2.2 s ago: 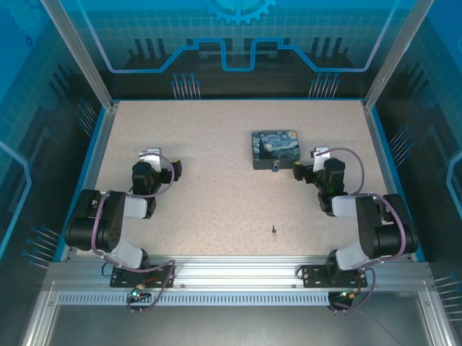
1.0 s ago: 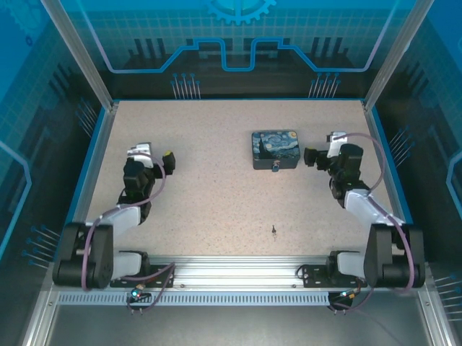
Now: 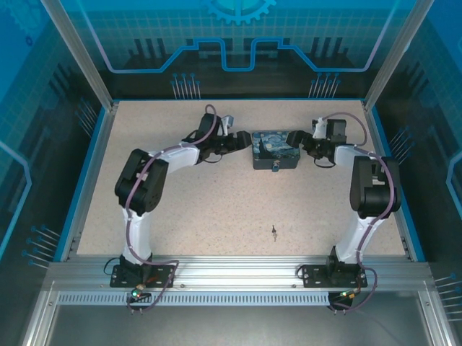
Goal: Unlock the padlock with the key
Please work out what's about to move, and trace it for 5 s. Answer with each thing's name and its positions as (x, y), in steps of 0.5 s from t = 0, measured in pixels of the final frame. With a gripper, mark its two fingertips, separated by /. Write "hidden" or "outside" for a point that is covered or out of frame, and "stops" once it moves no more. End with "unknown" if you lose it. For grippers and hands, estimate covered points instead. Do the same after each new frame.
Starry Night tin box: (276, 149) (274, 150) (249, 160) (236, 167) (226, 173) stops
small padlock: (275, 167) (273, 168) (247, 178) (231, 185) (219, 190) stops
robot's left gripper: (237, 146)/(251, 142) (251, 149)/(264, 144) (228, 157)/(242, 152) (209, 166)/(224, 160) (193, 158)/(212, 151) (168, 150)/(191, 145) (162, 148)/(185, 144) (161, 150)/(185, 147) (161, 151)/(185, 148) stops
robot's right gripper: (287, 140)/(302, 147) (279, 143)/(295, 150) (255, 157)/(272, 161) (237, 174)/(253, 177) (240, 178)/(259, 178) (268, 213)/(287, 213) (271, 231)/(283, 230) (273, 231)/(278, 230) (274, 229)/(274, 229) (271, 223)/(271, 223) (272, 228)/(274, 227)

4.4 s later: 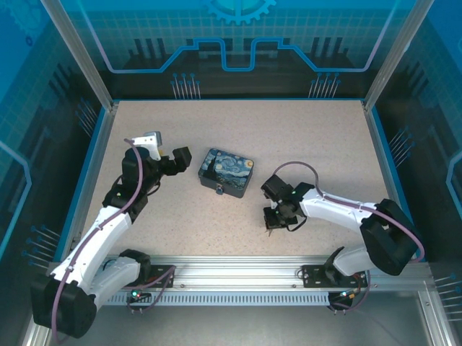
small metal key: (271, 230) (272, 231) (272, 232) (272, 233) (271, 233) (269, 223) (262, 190) (251, 167) (250, 166) stops
robot's left gripper: (162, 152)/(186, 149) (164, 152)/(187, 150) (164, 152)/(187, 150) (163, 152)/(187, 150) (163, 152)/(187, 151) (165, 152)/(189, 152) (198, 161)/(213, 163) (236, 170)/(246, 172) (242, 165)/(249, 167) (245, 164)/(248, 164) (246, 165)/(246, 165)
robot's right gripper: (271, 225)/(271, 225) (272, 227)/(273, 227) (271, 229)/(278, 228) (271, 231)/(277, 229) (270, 230)/(270, 230) (271, 224)/(271, 224) (266, 188)/(266, 188) (255, 163)/(255, 163) (253, 163)/(253, 163) (252, 164)/(252, 164) (250, 166)/(255, 164)

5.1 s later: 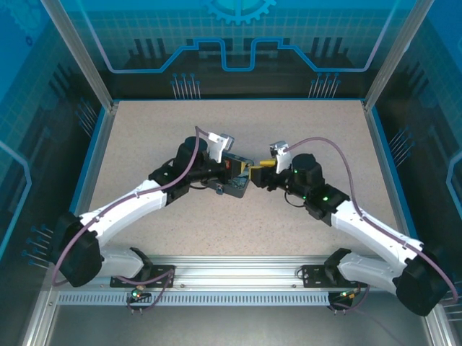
small metal key: (247, 167) (244, 170) (240, 174) (239, 176) (239, 176) (241, 177) (246, 175) (248, 173) (242, 173) (240, 171) (240, 166)
robot's left gripper: (244, 165)/(244, 165) (239, 170)/(239, 170) (238, 176)/(238, 176) (238, 177)/(238, 177) (237, 177)/(238, 177) (225, 154)/(232, 168) (194, 147)/(213, 151) (224, 159)/(235, 165) (238, 160)/(244, 164) stops
robot's right gripper: (250, 168)/(260, 164) (252, 183)/(260, 167) (243, 183)/(245, 171) (240, 183)/(241, 174) (239, 179)/(239, 179) (245, 180)/(245, 180) (252, 171)/(252, 171) (252, 168)/(252, 168) (244, 169)/(244, 169) (243, 169)/(243, 169) (244, 177)/(248, 173)

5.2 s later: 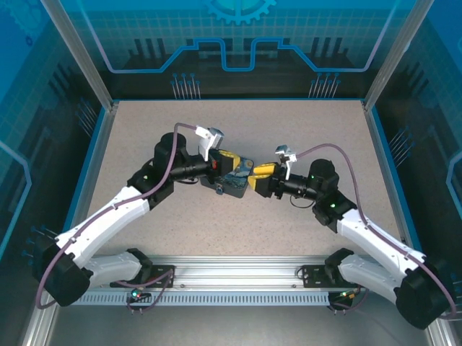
small metal key: (240, 162) (236, 167) (235, 170) (235, 171) (245, 172) (259, 180) (262, 185) (261, 188) (252, 183) (242, 178) (242, 178)
robot's left gripper: (239, 160)/(239, 160) (236, 164)/(237, 164) (237, 164)/(237, 164) (237, 164)/(237, 165) (223, 152)/(234, 160) (189, 155)/(207, 153) (199, 161)/(215, 158) (216, 154)/(230, 153) (195, 152)/(212, 153) (206, 180)/(219, 181) (215, 184)/(229, 186)
robot's right gripper: (250, 178)/(255, 170) (238, 181)/(243, 172) (233, 175)/(236, 170) (235, 171)/(235, 171) (243, 171)/(243, 171) (262, 177)/(263, 177) (265, 180)/(265, 180) (263, 183)/(263, 183) (246, 180)/(246, 180) (240, 174)/(240, 174) (242, 176)/(242, 176)

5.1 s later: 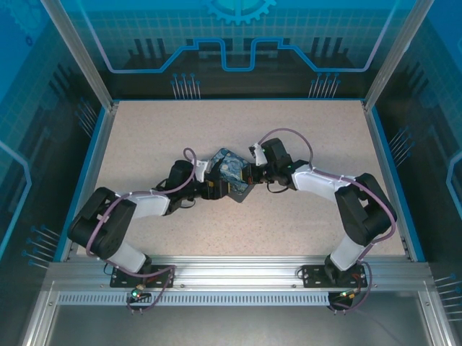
small metal key: (242, 178) (244, 177) (244, 177) (244, 177) (244, 177) (244, 177) (244, 178) (249, 185) (250, 191) (246, 195) (244, 193)
robot's left gripper: (215, 185)/(229, 187) (218, 185)/(231, 187) (218, 186)/(230, 190) (224, 189)/(231, 192) (226, 190)/(233, 192) (225, 189)/(231, 190) (225, 188)/(229, 189) (225, 185)/(228, 184) (234, 183)/(237, 182) stops
robot's right gripper: (242, 175)/(242, 175) (244, 174)/(244, 174) (244, 174)/(244, 174) (244, 173)/(245, 173) (244, 173)/(245, 173) (244, 173)/(245, 173) (244, 174)/(244, 174) (249, 164)/(249, 164) (254, 199)/(254, 198) (250, 199)/(250, 199) (246, 197)/(246, 197)

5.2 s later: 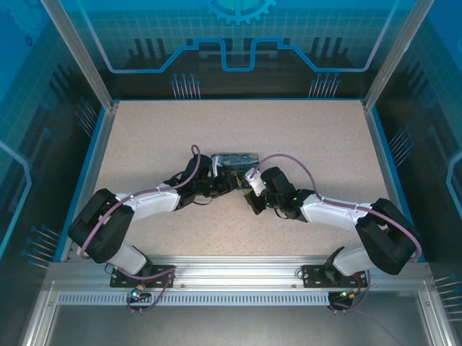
small metal key: (243, 191) (243, 190) (242, 187) (241, 184) (242, 186) (242, 187) (244, 188) (245, 189) (242, 189) (241, 185) (238, 183)
robot's right gripper: (247, 195)/(247, 195) (246, 194)/(246, 194) (245, 193)/(245, 192) (242, 189)/(242, 189) (242, 186)/(242, 186) (242, 187)/(243, 187) (248, 186)/(253, 182) (247, 188)/(252, 185) (243, 188)/(246, 186) (244, 185)/(244, 185) (241, 183)/(241, 183)

